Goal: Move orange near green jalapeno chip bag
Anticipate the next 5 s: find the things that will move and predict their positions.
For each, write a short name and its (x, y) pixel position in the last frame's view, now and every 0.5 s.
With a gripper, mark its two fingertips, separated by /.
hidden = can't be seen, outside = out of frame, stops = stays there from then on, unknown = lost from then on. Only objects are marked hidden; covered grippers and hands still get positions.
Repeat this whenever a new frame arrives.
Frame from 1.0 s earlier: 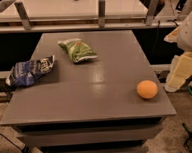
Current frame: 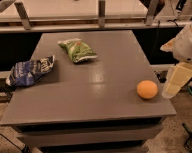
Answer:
orange: (147, 89) (147, 89) (147, 89) (146, 90) (139, 81) (129, 68) (120, 54) (111, 51) (106, 52) (103, 56) (101, 58)
robot gripper: (167, 96)/(161, 49) (161, 100)/(155, 57) (155, 103)/(149, 68) (149, 99)/(145, 78) (140, 89)/(137, 72) (130, 75)/(128, 60) (120, 62)/(119, 47) (111, 58)/(110, 45) (106, 59)/(106, 45) (102, 62)/(103, 49) (100, 64)/(101, 51)

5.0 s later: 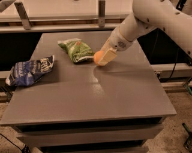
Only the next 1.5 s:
robot gripper: (100, 64)/(101, 51) (101, 67)/(102, 47) (101, 71)/(103, 44) (101, 73)/(104, 41)

